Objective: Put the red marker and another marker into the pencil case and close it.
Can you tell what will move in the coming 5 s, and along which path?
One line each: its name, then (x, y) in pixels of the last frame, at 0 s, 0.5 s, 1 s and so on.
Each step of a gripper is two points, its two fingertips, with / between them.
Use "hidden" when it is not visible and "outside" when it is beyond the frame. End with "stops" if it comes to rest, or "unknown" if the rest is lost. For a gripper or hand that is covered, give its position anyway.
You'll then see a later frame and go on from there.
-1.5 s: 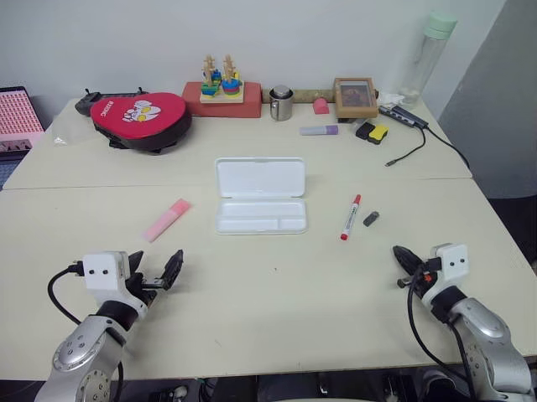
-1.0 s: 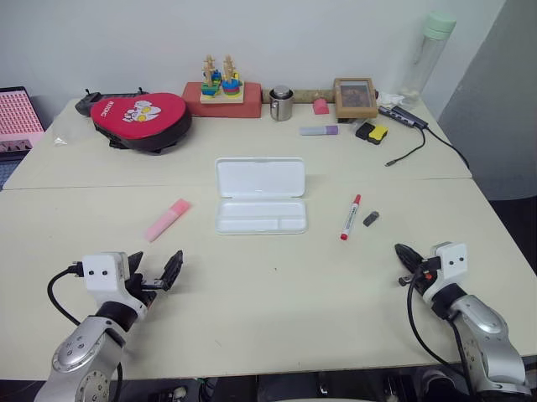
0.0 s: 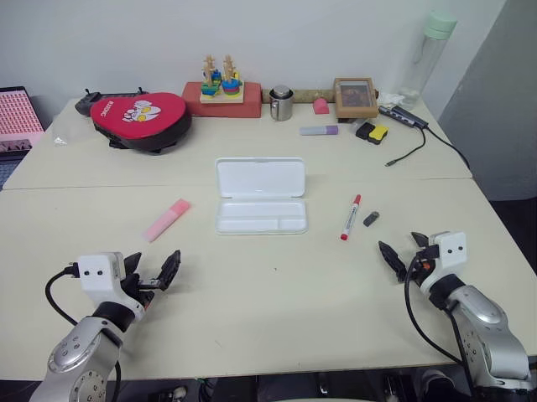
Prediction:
white plastic pencil case: (261, 196) (261, 196) (261, 196) (261, 196) (261, 196) (264, 200) (263, 210) (268, 229) (269, 239) stops
left gripper: (140, 252)/(179, 250) (149, 253)/(185, 261) (158, 253)/(191, 272) (164, 252)/(195, 279) (162, 251)/(193, 276) (161, 251)/(193, 276) (162, 250)/(194, 274) (164, 249)/(194, 273) (163, 246)/(192, 271) (166, 255)/(191, 284) (180, 236)/(203, 274)
right gripper: (379, 241)/(411, 232) (346, 245)/(367, 226) (312, 249)/(322, 219) (288, 257)/(289, 221) (286, 256)/(287, 227) (287, 245)/(288, 234) (289, 254)/(290, 246) (301, 274)/(301, 267) (300, 285)/(298, 270) (320, 259)/(318, 234) (327, 225)/(336, 205)

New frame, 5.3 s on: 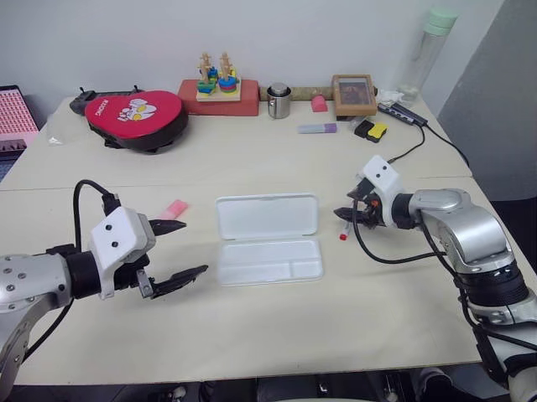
red and white marker: (351, 217) (351, 217) (352, 217) (354, 219) (345, 225) (336, 232) (290, 246) (279, 245) (281, 252) stops
left gripper: (186, 224)/(208, 266) (195, 220)/(216, 260) (196, 221)/(218, 261) (196, 221)/(219, 261) (196, 219)/(219, 259) (196, 218)/(218, 257) (200, 217)/(220, 257) (207, 217)/(226, 258) (198, 217)/(219, 256) (159, 218)/(188, 245) (140, 214)/(170, 232)
right gripper: (333, 211)/(347, 194) (333, 207)/(351, 197) (340, 209)/(351, 203) (346, 210)/(350, 208) (335, 220)/(338, 214) (324, 230)/(326, 221) (280, 249)/(280, 241) (269, 248)/(269, 240) (284, 230)/(287, 204) (296, 239)/(298, 203) (296, 251)/(296, 213)

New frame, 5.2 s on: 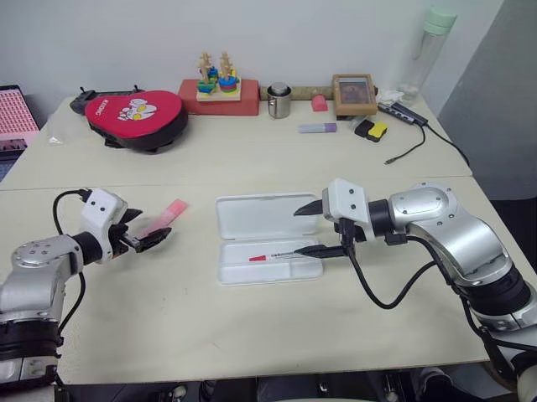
pink highlighter: (166, 220) (166, 220) (163, 219) (159, 219) (213, 253) (246, 261) (249, 268) stops
left gripper: (143, 211)/(171, 229) (156, 213)/(180, 226) (156, 212)/(175, 225) (156, 212)/(169, 224) (213, 244)/(221, 262) (250, 251)/(254, 270) (251, 252)/(255, 277) (246, 232)/(254, 273) (229, 226)/(241, 267) (215, 219)/(232, 261) (218, 219)/(234, 261)
right gripper: (294, 251)/(294, 214) (290, 253)/(289, 216) (295, 253)/(293, 216) (299, 253)/(297, 216) (308, 254)/(308, 218) (310, 254)/(309, 219) (307, 253)/(308, 217) (311, 248)/(314, 215) (337, 234)/(347, 207) (361, 224)/(376, 203) (357, 227)/(372, 206)

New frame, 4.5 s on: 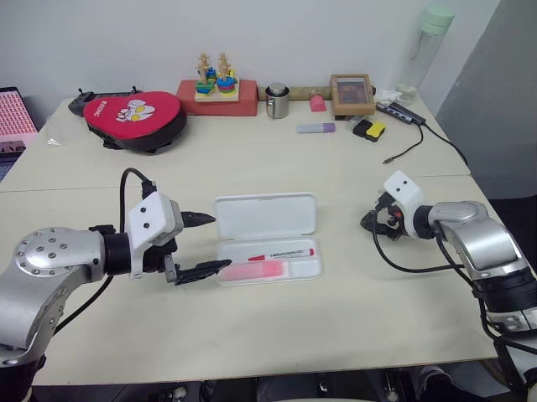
small dark grey eraser: (369, 219) (368, 217) (366, 216) (361, 214) (356, 216) (350, 222) (333, 240) (304, 264) (297, 265) stops
left gripper: (215, 219)/(232, 261) (218, 219)/(234, 261) (221, 219)/(237, 260) (220, 216)/(237, 258) (221, 218)/(237, 259) (220, 219)/(237, 259) (221, 217)/(237, 256) (224, 211)/(238, 251) stops
right gripper: (361, 224)/(376, 203) (357, 227)/(372, 206) (352, 230)/(368, 208) (345, 226)/(359, 207) (350, 221)/(357, 212) (348, 226)/(352, 219) (330, 244)/(334, 237) (303, 267)/(305, 260) (297, 264)/(300, 250) (301, 257)/(302, 232) (295, 250)/(295, 227)

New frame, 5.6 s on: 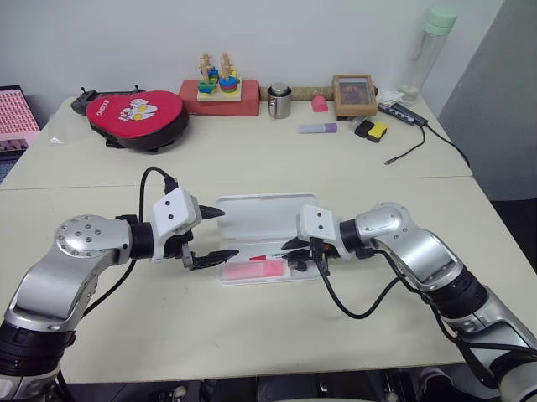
white plastic pencil case: (269, 239) (269, 239) (269, 239) (269, 239) (268, 240) (266, 246) (266, 255) (266, 262) stops
left gripper: (225, 214)/(239, 251) (224, 214)/(239, 251) (217, 217)/(232, 255) (213, 218)/(228, 256) (213, 216)/(230, 253) (211, 215)/(229, 253) (205, 216)/(223, 256) (200, 235)/(214, 277) (204, 242)/(216, 284) (208, 241)/(221, 283) (199, 233)/(217, 271)
right gripper: (281, 256)/(281, 249) (288, 260)/(289, 251) (313, 237)/(315, 231) (324, 213)/(323, 208) (315, 199)/(313, 193) (311, 207)/(309, 204) (308, 228)/(306, 226) (300, 249)/(299, 246) (291, 259)/(290, 255) (288, 260)/(287, 257) (294, 246)/(293, 243)

